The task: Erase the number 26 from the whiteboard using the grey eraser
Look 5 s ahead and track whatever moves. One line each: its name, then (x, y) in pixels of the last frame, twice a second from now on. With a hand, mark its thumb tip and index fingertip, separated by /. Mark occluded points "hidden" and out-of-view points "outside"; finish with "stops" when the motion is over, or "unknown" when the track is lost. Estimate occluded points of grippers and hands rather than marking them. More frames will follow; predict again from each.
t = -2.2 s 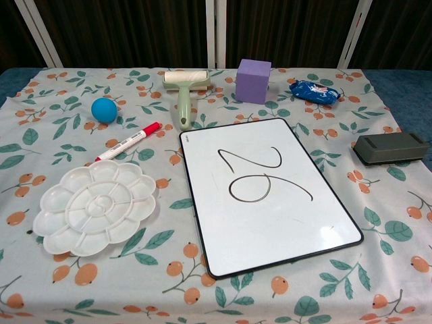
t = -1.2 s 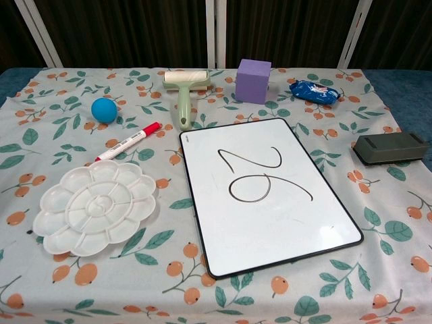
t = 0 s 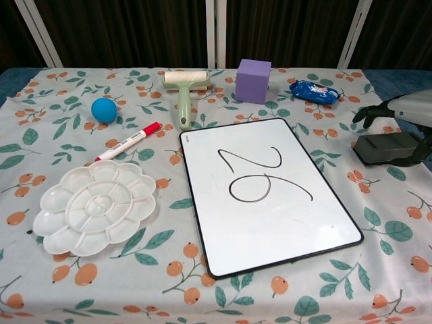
grey eraser: (391, 148) (391, 148) (392, 149) (392, 144) (372, 158) (341, 189) (327, 202) (301, 183) (271, 153) (264, 136) (261, 156)
five-fingered robot hand: (391, 162)/(353, 122) (392, 161)/(365, 134) (393, 161)/(370, 137) (392, 155)/(372, 132) (376, 170)/(350, 146) (349, 203)/(315, 180) (334, 215)/(302, 192) (307, 196)/(279, 172) (276, 163)/(254, 140) (266, 146)/(246, 123) (266, 166)/(242, 143)

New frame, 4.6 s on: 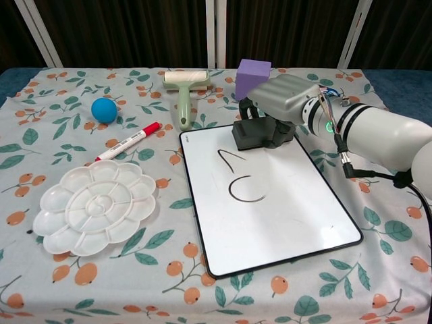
grey eraser: (263, 133) (260, 161) (255, 175) (246, 175) (230, 140) (224, 155) (278, 197) (303, 197) (287, 163) (274, 159) (322, 214)
five-fingered robot hand: (265, 144)/(245, 121) (266, 172)/(242, 148) (263, 186)/(236, 162) (253, 187)/(226, 163) (231, 150)/(211, 127) (226, 165)/(203, 142) (286, 209)/(253, 186) (310, 211)/(278, 186) (289, 175)/(265, 151) (276, 171)/(254, 147) (329, 229)/(295, 204)

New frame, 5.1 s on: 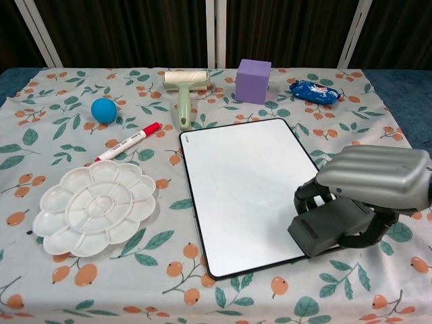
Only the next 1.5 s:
grey eraser: (332, 225) (368, 143) (381, 141) (379, 147)
five-fingered robot hand: (340, 241)/(303, 215) (370, 157)/(345, 130) (381, 154)/(357, 127) outside

